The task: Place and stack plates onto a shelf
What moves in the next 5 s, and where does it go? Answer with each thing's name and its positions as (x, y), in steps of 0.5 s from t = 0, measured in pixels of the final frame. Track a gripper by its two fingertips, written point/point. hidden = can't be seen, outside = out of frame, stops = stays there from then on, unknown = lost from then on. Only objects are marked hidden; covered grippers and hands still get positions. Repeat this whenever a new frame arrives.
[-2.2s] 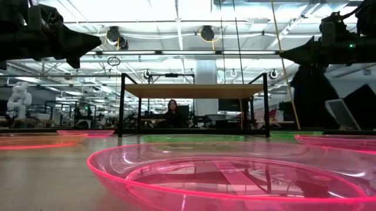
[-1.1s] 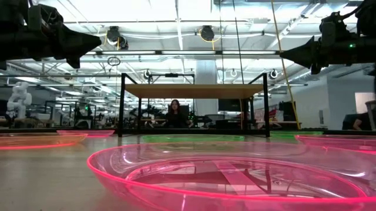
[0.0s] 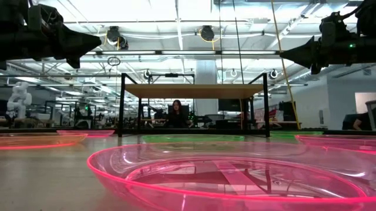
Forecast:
robot's right gripper: (280, 63)/(280, 63) (280, 63)/(280, 63) (280, 63)/(280, 63) (280, 63)/(280, 63) (280, 63)/(280, 63) (280, 63)/(280, 63) (280, 63)/(280, 63) (280, 63)/(280, 63) (280, 62)/(280, 62) (280, 61)/(280, 61) (282, 53)/(282, 53)

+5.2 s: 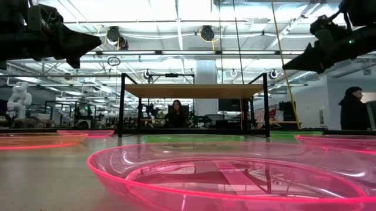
robot's right gripper: (284, 70)/(284, 70) (278, 74)/(278, 74) (284, 64)/(284, 64) (285, 89)/(285, 89) (292, 119)/(293, 118) (291, 118)/(294, 116) (291, 128)/(293, 124) (294, 131)/(296, 127) (295, 130)/(297, 128) (292, 128)/(292, 128) (292, 129)/(294, 127)

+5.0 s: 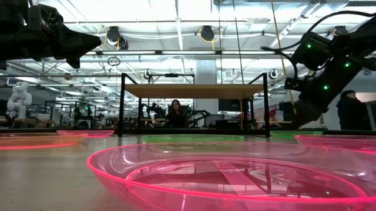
translucent green plate: (296, 135) (296, 135) (300, 131) (303, 126) (298, 119) (296, 111) (288, 91) (275, 69) (251, 65) (232, 72) (230, 82)
robot's right gripper: (291, 128)/(292, 126) (294, 133)/(298, 128) (297, 134)/(298, 133) (288, 120)/(288, 120) (281, 103)/(281, 103) (282, 93)/(282, 93) (275, 73)/(275, 73) (270, 46)/(270, 46) (243, 43)/(243, 43) (219, 57)/(219, 57) (213, 79)/(213, 79)

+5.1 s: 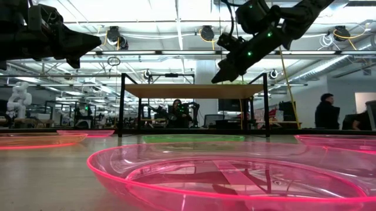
robot's right gripper: (213, 81)/(213, 81) (214, 81)/(214, 80) (212, 76)/(213, 75) (231, 80)/(233, 75) (232, 87)/(234, 83) (228, 86)/(228, 86) (220, 80)/(220, 80) (216, 74)/(216, 74) (210, 83)/(210, 83) (209, 83)/(210, 82) (207, 68)/(209, 67)

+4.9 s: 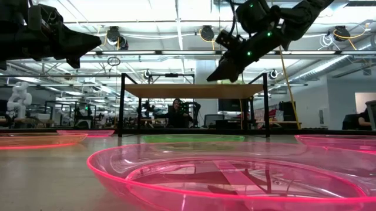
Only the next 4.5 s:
robot's left gripper: (102, 43)/(100, 41) (102, 43)/(100, 41) (102, 43)/(100, 41) (101, 35)/(99, 33) outside (113, 26)/(113, 22) (127, 5)/(125, 2) (78, 47)/(73, 45) (20, 96)/(11, 95) (21, 112)/(11, 113)
robot's right gripper: (208, 78)/(209, 76) (220, 33)/(221, 34) (257, 42)/(257, 44) (266, 34)/(267, 35) (262, 23)/(263, 24) (262, 21)/(263, 22) (262, 22)/(263, 23) (264, 19)/(265, 20) (265, 16)/(266, 17) (264, 20)/(264, 21)

